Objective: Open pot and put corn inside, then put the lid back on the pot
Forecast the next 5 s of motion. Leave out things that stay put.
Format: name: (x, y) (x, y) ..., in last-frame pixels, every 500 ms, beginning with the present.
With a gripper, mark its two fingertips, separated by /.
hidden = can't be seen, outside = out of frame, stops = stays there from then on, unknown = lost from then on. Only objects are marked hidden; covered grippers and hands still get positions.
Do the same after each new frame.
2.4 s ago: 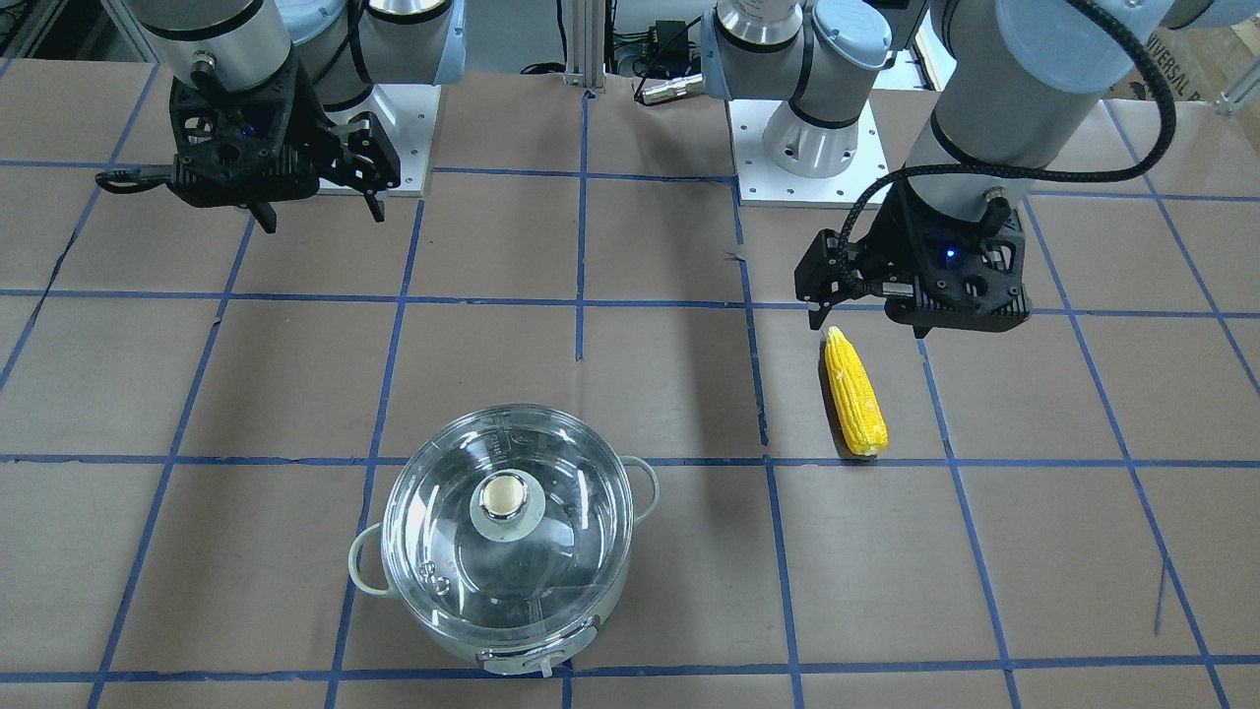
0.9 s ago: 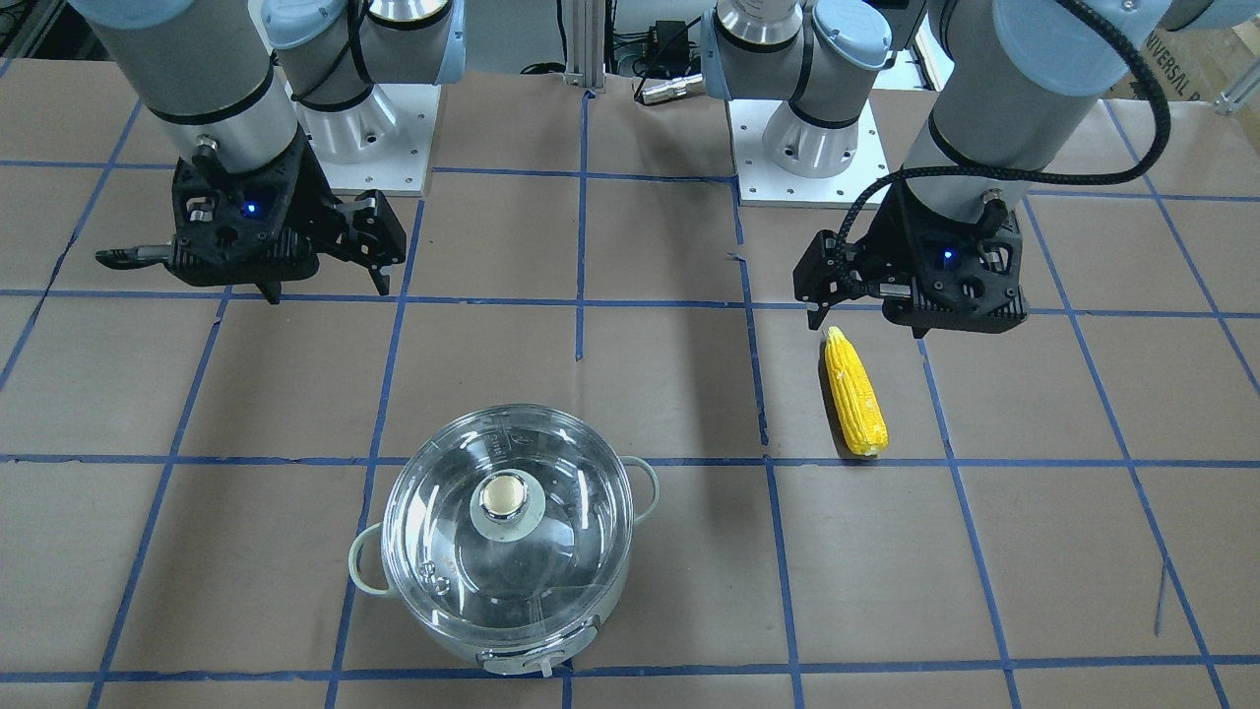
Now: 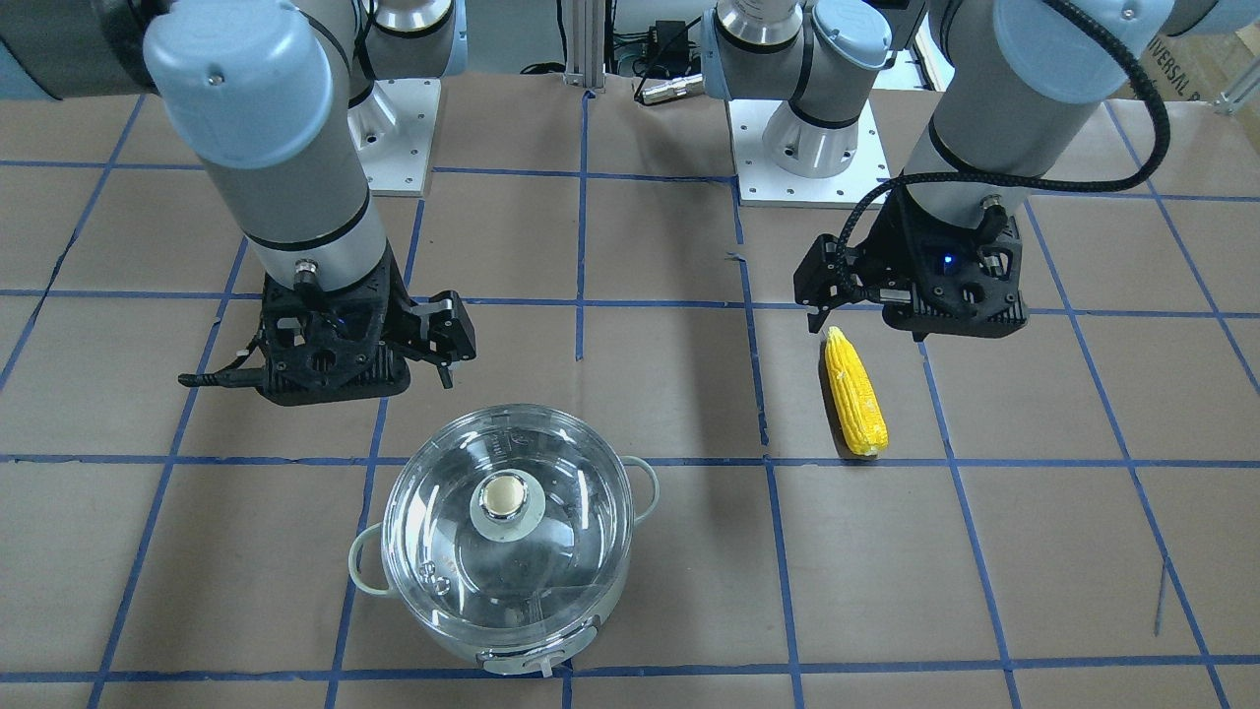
glass pot lid: (506, 518) (506, 518) (506, 518) (506, 518) (506, 518) (506, 518) (505, 519) (505, 519) (499, 518) (484, 511) (410, 467)
robot's left gripper: (910, 333)/(816, 325) (910, 333)/(816, 326) (909, 333)/(816, 326) (907, 334)/(815, 326) (912, 327)/(826, 316) (910, 329)/(830, 317) (923, 338)/(849, 330) (922, 359)/(850, 357) (914, 365)/(845, 368) (905, 380)/(839, 385) (897, 391)/(834, 397)
robot's right gripper: (447, 380)/(346, 391) (502, 423)/(404, 434) (531, 463)/(437, 475) (546, 499)/(452, 512) (549, 517)/(456, 530) (548, 506)/(456, 520) (553, 492)/(466, 507) (550, 491)/(469, 506) (533, 496)/(483, 505) (521, 489)/(471, 498) (471, 462)/(414, 470)

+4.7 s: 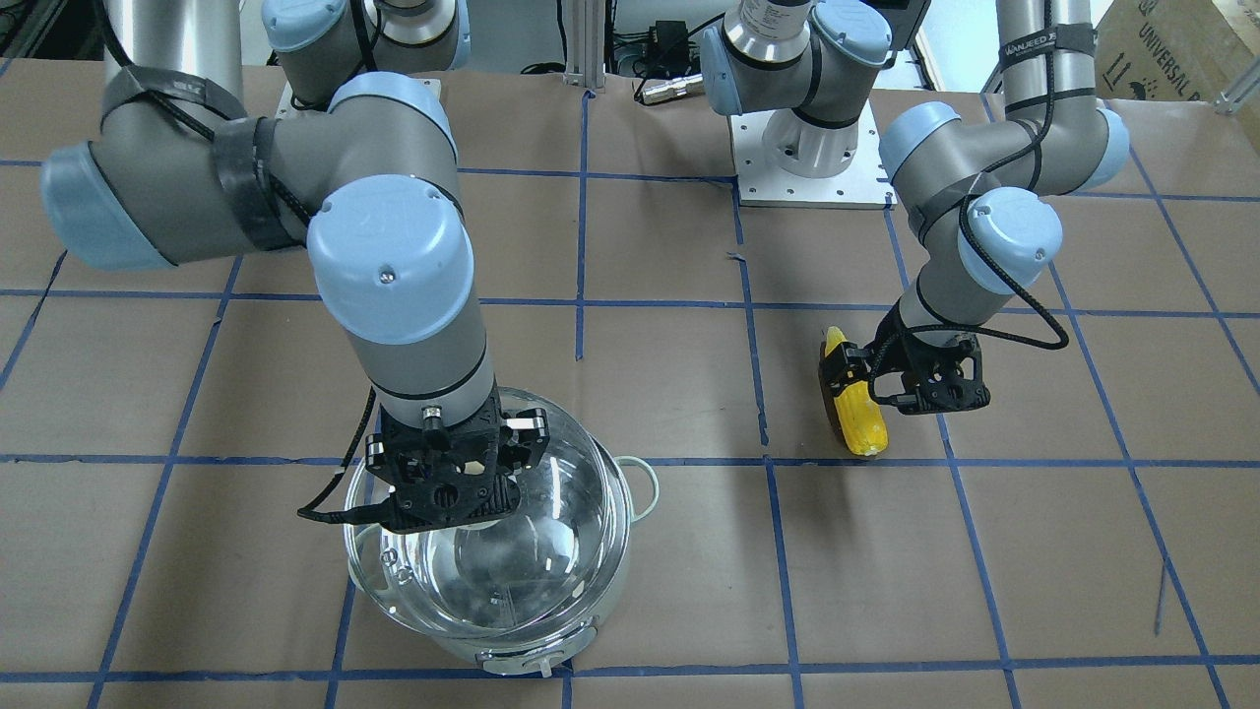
glass pot lid: (478, 508) (369, 443) (262, 378) (268, 335) (274, 293) (281, 251) stops
yellow corn cob: (854, 394) (854, 394) (854, 394) (858, 391) (862, 389) (866, 386) (768, 386) (657, 386) (587, 412) (543, 455) (529, 490)
robot's left gripper: (901, 383)/(836, 388) (896, 395)/(834, 401) (892, 408)/(829, 414) (881, 413)/(831, 418) (874, 418)/(851, 422) (883, 413)/(866, 416) (807, 385)/(788, 389) (648, 415)/(627, 420) (601, 445)/(580, 449) (566, 484)/(546, 488) (570, 507)/(530, 514)
robot's right gripper: (506, 482)/(455, 491) (429, 445)/(370, 453) (298, 340)/(232, 351) (296, 250)/(237, 258) (298, 217)/(241, 225) (304, 210)/(248, 217) (302, 219)/(246, 225) stops

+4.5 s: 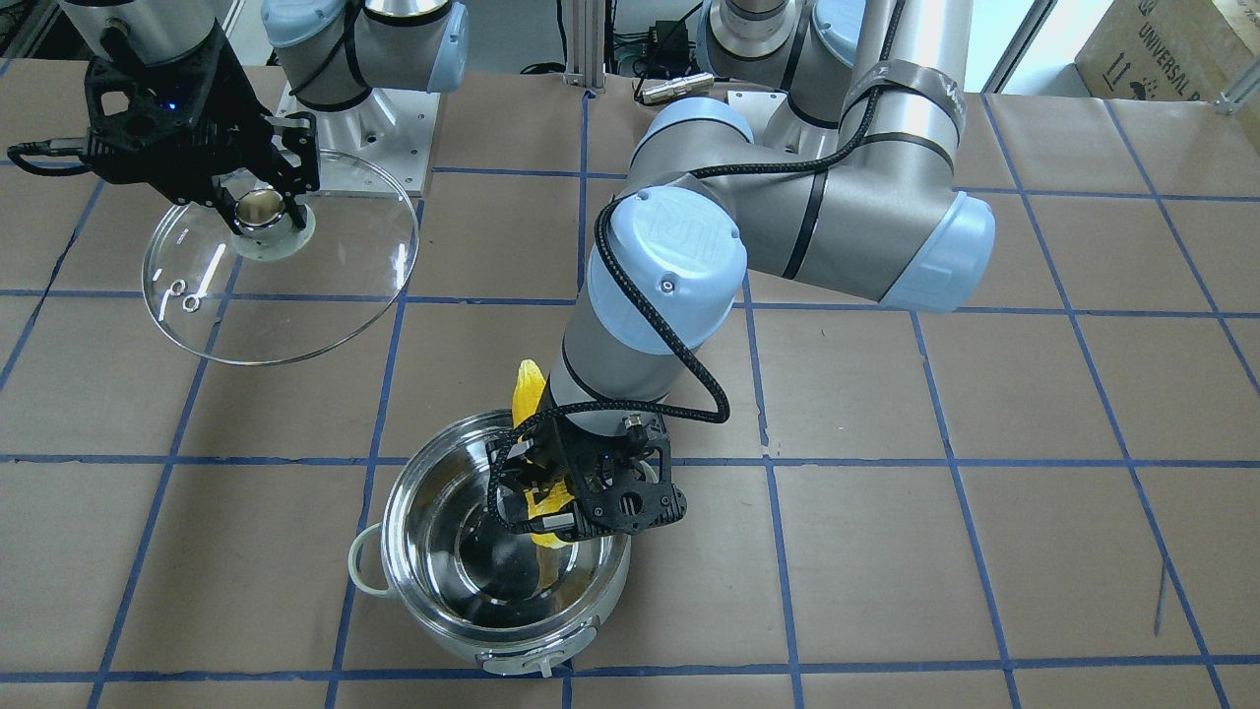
glass pot lid: (280, 258) (283, 260) (287, 261) (316, 290) (377, 360) (442, 449) (480, 494) (498, 509) (503, 516) (507, 523) (511, 530)
yellow corn cob: (539, 459) (528, 494) (516, 528) (505, 549) (496, 551) stops
robot's left gripper: (566, 487)/(545, 491) (572, 507)/(528, 514) (604, 494)/(510, 505) (756, 436)/(659, 426) (877, 351)/(787, 342) (898, 345)/(811, 338) (904, 347)/(815, 339) (925, 340)/(836, 347) stops
robot's right gripper: (305, 225)/(251, 231) (306, 226)/(251, 231) (309, 226)/(254, 231) (330, 250)/(276, 256) (420, 333)/(367, 338) (485, 428)/(432, 432) (516, 467)/(465, 471) (528, 480)/(478, 484) (534, 491)/(484, 495) (542, 497)/(493, 502) (542, 502)/(494, 507)

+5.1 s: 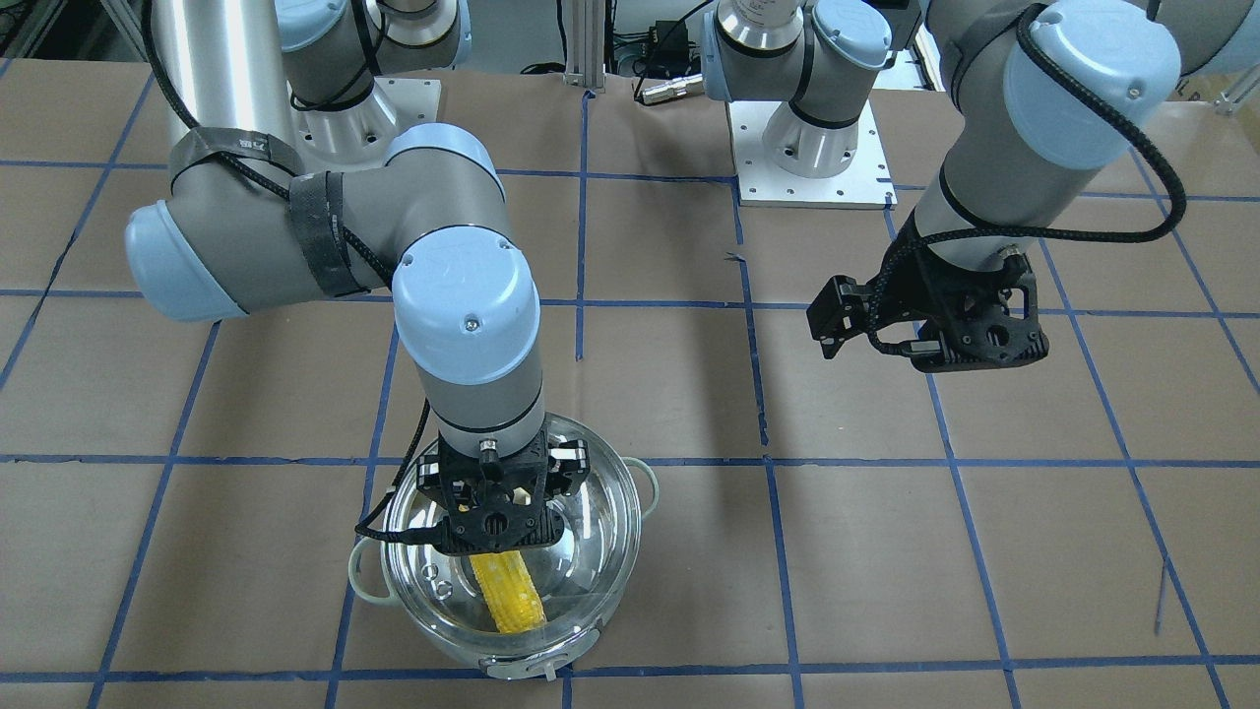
robot's left gripper: (918, 343)/(830, 349) (914, 316)/(825, 322) (901, 294)/(811, 299) (886, 295)/(798, 297) (883, 295)/(795, 297) (886, 299)/(798, 300) (884, 295)/(796, 296) (890, 293)/(801, 295) (890, 295)/(802, 296) (892, 301)/(803, 303) (894, 305)/(805, 307)
robot's right gripper: (542, 505)/(493, 510) (541, 511)/(487, 517) (550, 504)/(457, 514) (554, 502)/(460, 512) (560, 493)/(463, 504) (561, 504)/(473, 514) (530, 503)/(439, 515) (435, 493)/(335, 505) (408, 430)/(309, 439) (405, 368)/(308, 376) (407, 325)/(311, 332)

